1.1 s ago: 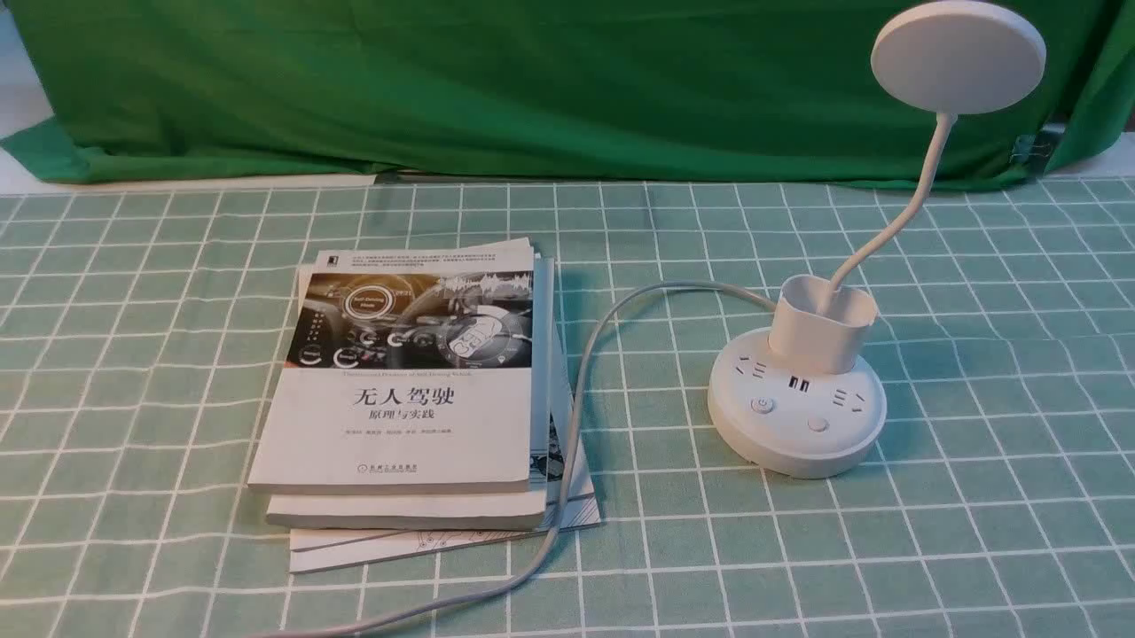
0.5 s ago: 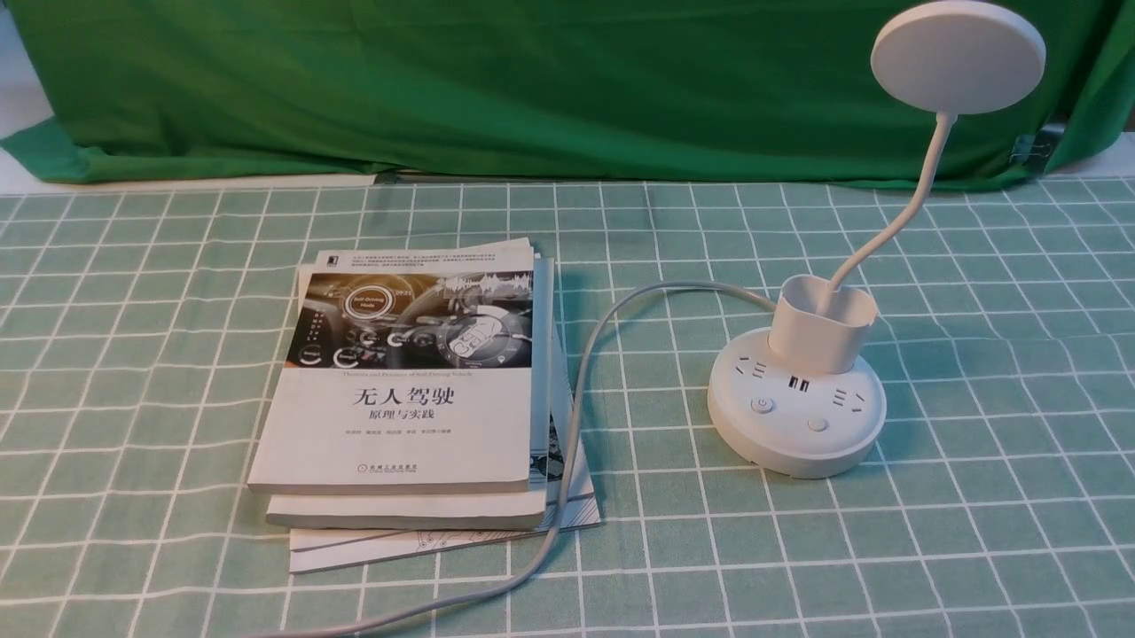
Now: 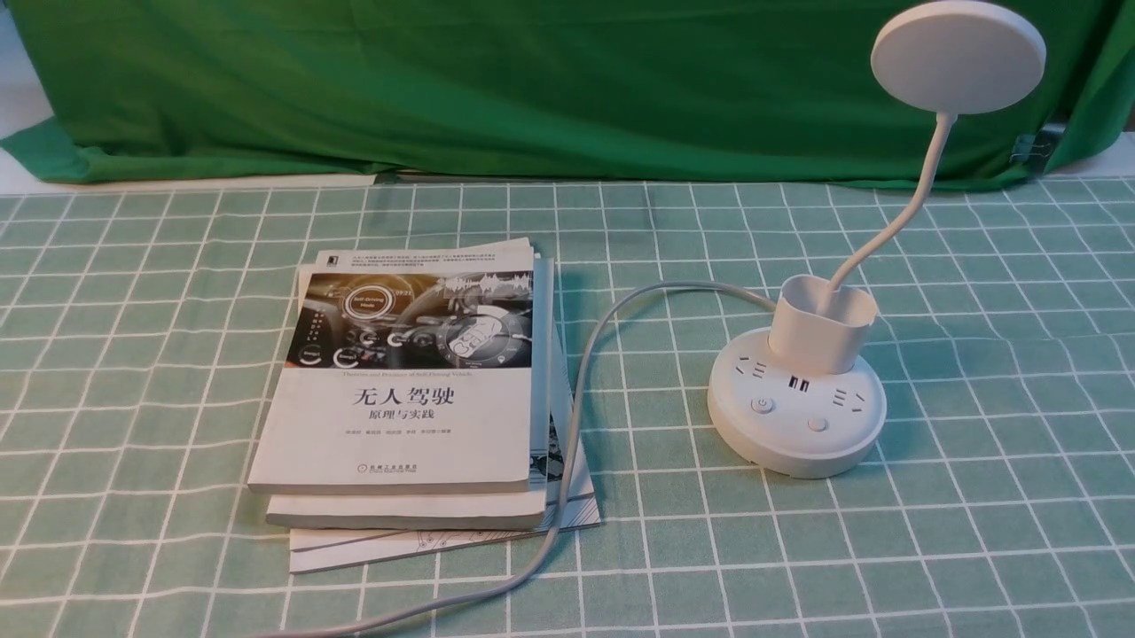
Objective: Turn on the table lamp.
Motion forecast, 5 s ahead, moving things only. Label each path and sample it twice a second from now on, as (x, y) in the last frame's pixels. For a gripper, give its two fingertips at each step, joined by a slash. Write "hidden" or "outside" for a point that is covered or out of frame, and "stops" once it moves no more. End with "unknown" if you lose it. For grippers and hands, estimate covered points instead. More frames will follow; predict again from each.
robot's right gripper: outside outside outside outside (1108, 322)/(1113, 320) (813, 396)/(817, 393) (809, 418)/(813, 416) (811, 418)/(815, 416) (817, 415)/(821, 412) (820, 415)/(824, 413) (831, 403)/(835, 401)

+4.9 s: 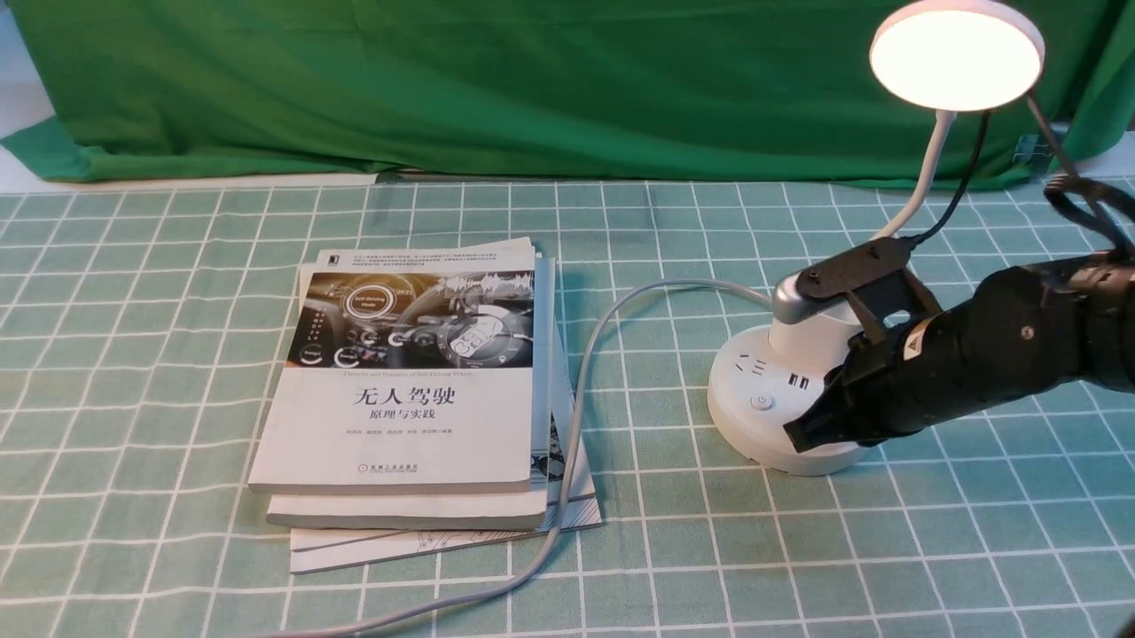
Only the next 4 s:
robot's right gripper: (824, 411)/(828, 409) (984, 351)/(991, 348) outside outside outside outside stops

